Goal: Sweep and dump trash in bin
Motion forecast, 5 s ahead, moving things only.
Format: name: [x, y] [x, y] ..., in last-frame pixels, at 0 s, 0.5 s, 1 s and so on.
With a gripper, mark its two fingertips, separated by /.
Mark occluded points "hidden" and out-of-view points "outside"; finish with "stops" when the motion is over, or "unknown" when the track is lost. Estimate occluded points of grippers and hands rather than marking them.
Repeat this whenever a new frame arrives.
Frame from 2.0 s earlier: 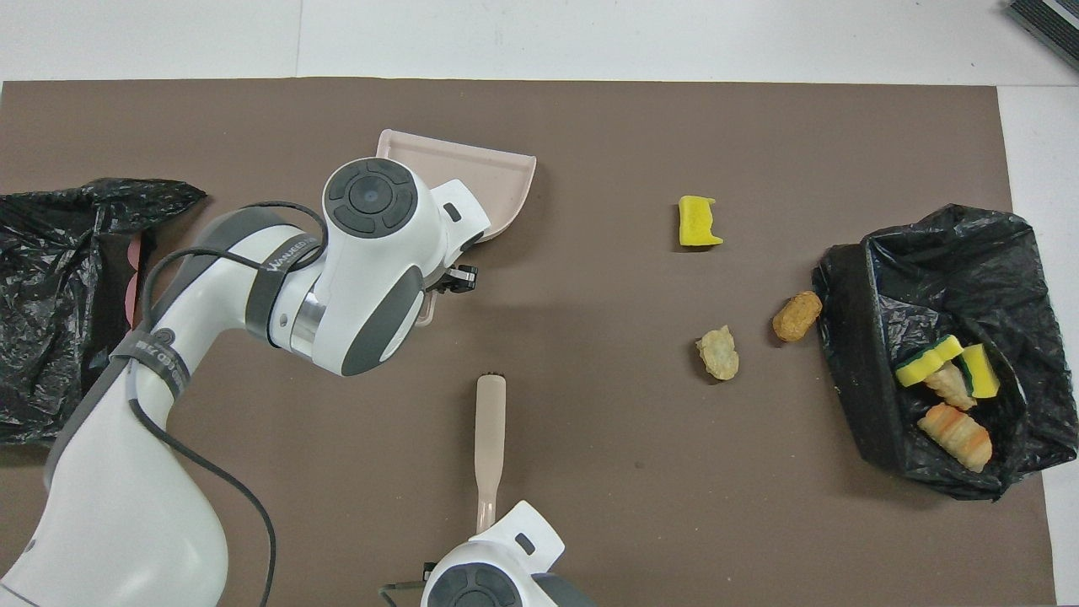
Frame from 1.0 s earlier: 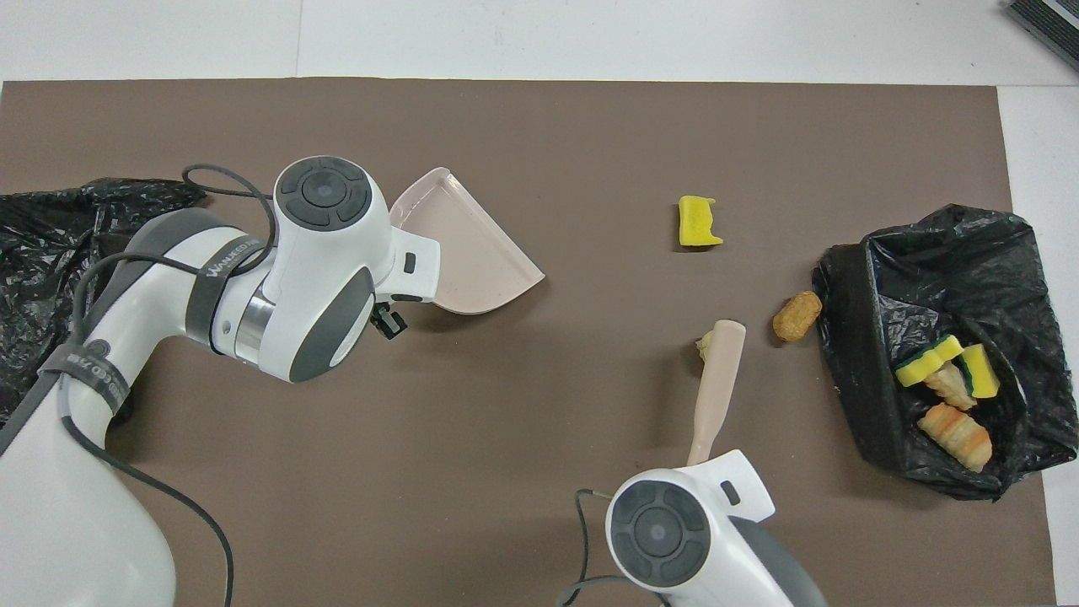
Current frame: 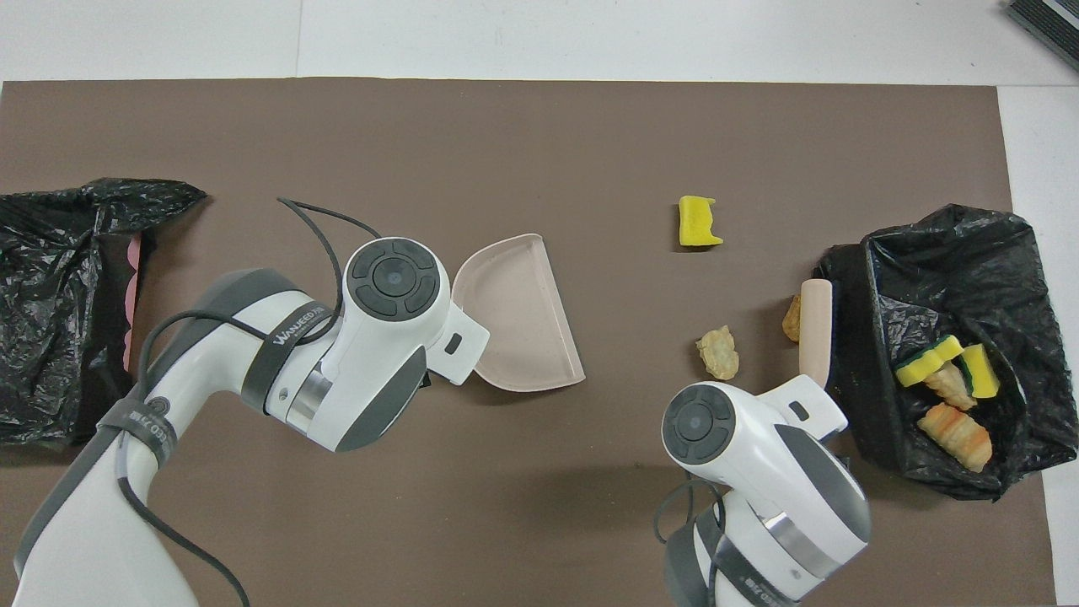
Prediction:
beige dustpan: [502, 319] [504, 320] [504, 320] [504, 320] [504, 320] [504, 322] [524, 338] stops
beige hand brush: [814, 369] [819, 364] [823, 364] [764, 370] [697, 376] [652, 369] [587, 387] [631, 343] [746, 298] [799, 284] [735, 272]
yellow and green sponge piece: [698, 221] [698, 221] [698, 221] [698, 221] [698, 221] [698, 221] [698, 221] [698, 221] [698, 221] [690, 217] [665, 204]
small striped croissant: [718, 352] [718, 352] [718, 352] [717, 349] [665, 349] [622, 339] [543, 359] stops
brown nugget: [801, 315] [801, 315] [799, 314] [782, 301] [740, 271] [747, 260] [753, 263] [754, 263] [754, 263] [739, 261] [693, 256]
robot's left gripper: [410, 351]/[406, 331] [413, 353]/[408, 332] [413, 353]/[408, 332] [413, 353]/[408, 332] [413, 353]/[408, 332] [414, 355]/[410, 335] [434, 367]/[431, 346] stops
robot's right gripper: [815, 466]/[795, 462] [839, 459]/[819, 457] [840, 457]/[820, 457] [776, 462]/[756, 461] [709, 468]/[690, 467] [659, 460]/[641, 459] [597, 482]/[578, 482] [632, 442]/[612, 442] [771, 380]/[751, 380] [831, 373]/[811, 374] [782, 350]/[764, 355]

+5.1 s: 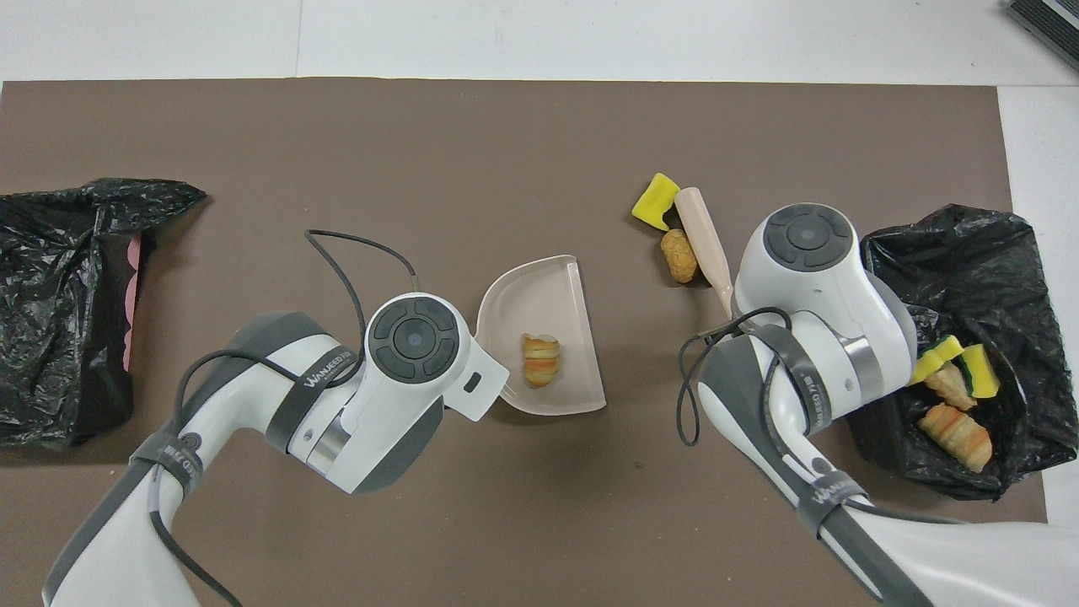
beige dustpan: [524, 339] [521, 337] [517, 335] [515, 333] [507, 322] [503, 319] [501, 321] [496, 322] [448, 299] [378, 265] [270, 235]
beige hand brush: [717, 268] [659, 311] [607, 350] [613, 342] [678, 263] [644, 278] [591, 312] [585, 329] [568, 374] [526, 442] [493, 492]
yellow and green sponge piece: [658, 201] [629, 231] [604, 258] [604, 258] [604, 258] [585, 267] [548, 294] [522, 307] [475, 281] [409, 247] [305, 216]
small striped croissant: [541, 359] [538, 357] [534, 356] [532, 353] [526, 339] [520, 336] [517, 346] [509, 352] [460, 330] [393, 298] [287, 271]
brown nugget: [679, 255] [612, 285] [551, 313] [549, 311] [531, 293] [523, 290] [503, 304] [482, 312] [435, 287] [367, 251] [260, 218]
robot's left gripper: [435, 366]/[431, 345] [434, 365]/[430, 344] [429, 363]/[425, 342] [428, 362]/[424, 342] [426, 370]/[416, 351] [424, 375]/[413, 357] [422, 374]/[412, 355] [410, 365]/[404, 345] [371, 336]/[367, 315] [297, 299]/[293, 277] [150, 260]/[148, 236]
robot's right gripper: [756, 343]/[739, 349] [690, 378]/[675, 387] [671, 436]/[655, 445] [676, 432]/[659, 441] [725, 345]/[707, 352] [703, 344]/[688, 352] [633, 397]/[618, 406] [644, 411]/[627, 420] [610, 467]/[589, 472] [543, 561]/[521, 562] outside

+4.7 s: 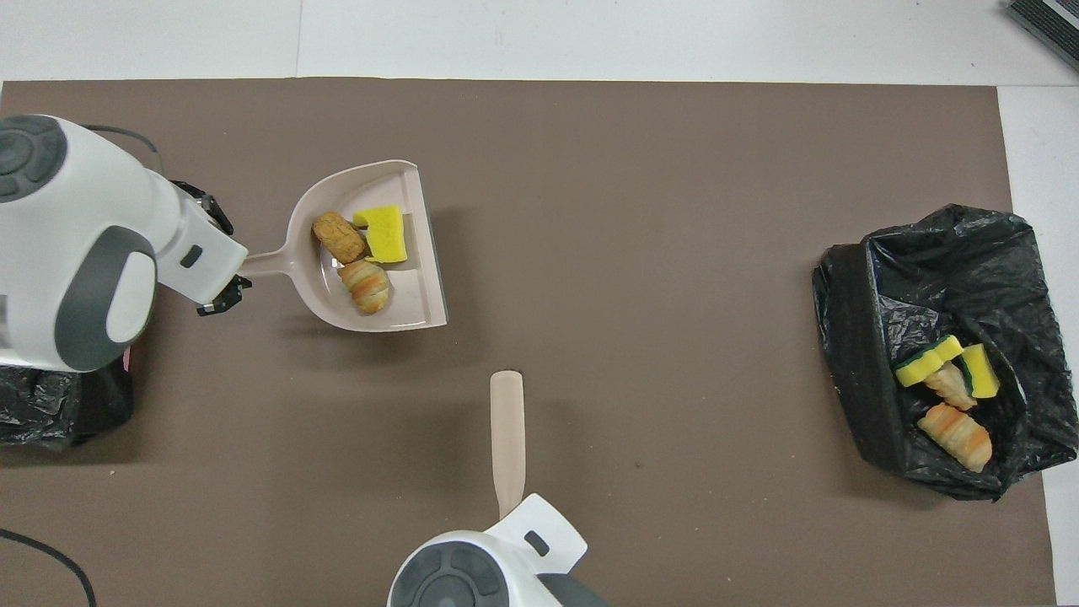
beige dustpan: [349, 251] [214, 243] [71, 289] [0, 314] hidden hidden hidden [3, 303] [125, 270] [240, 238] [355, 233]
beige hand brush: [509, 470] [489, 502] [490, 518] stops
yellow and green sponge piece: [383, 233] [248, 224] [100, 268] [5, 295] hidden [15, 309] [37, 320] hidden [37, 320] hidden hidden
small striped croissant: [366, 285] [228, 280] [77, 326] [0, 352] hidden hidden [0, 366] hidden [0, 366] hidden hidden
brown nugget: [339, 236] [202, 225] [53, 268] hidden hidden [0, 363] [5, 297] hidden hidden hidden hidden
robot's left gripper: [241, 281]/[237, 259] [81, 261]/[79, 236] outside outside outside outside outside outside outside [182, 339]/[156, 327] [347, 350]/[319, 346]
robot's right gripper: [525, 595]/[503, 595] outside outside outside outside [527, 580]/[460, 573] [587, 523]/[510, 502] [770, 400]/[678, 382] [864, 330]/[766, 319] [902, 312]/[805, 301] [957, 301]/[860, 289]

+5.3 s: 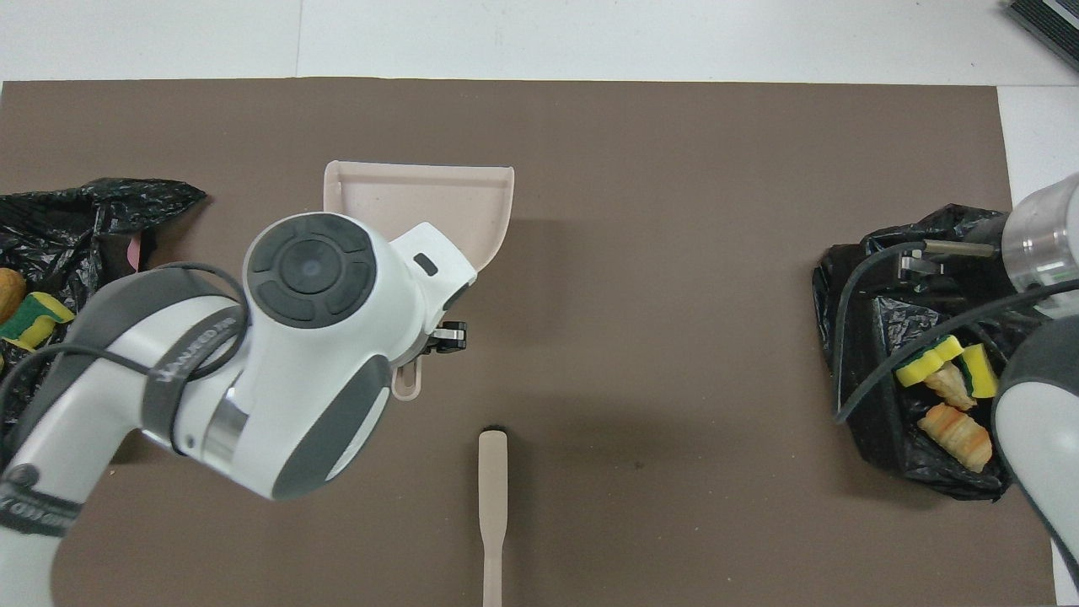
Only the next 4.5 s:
beige dustpan: [416, 241] [493, 259] [497, 271] stops
robot's left gripper: [427, 342]/[402, 341] [507, 339]/[486, 339] [511, 347]/[482, 348] [497, 327]/[432, 333] [400, 266]/[330, 277] [270, 252]/[193, 250] [179, 254]/[94, 251] [142, 278]/[48, 274] [135, 296]/[41, 290] [141, 307]/[46, 300]
robot's right gripper: [958, 301]/[862, 289] [961, 300]/[865, 288] [976, 297]/[880, 287] [982, 298]/[886, 289] [970, 297]/[876, 290] [977, 301]/[884, 303] stops

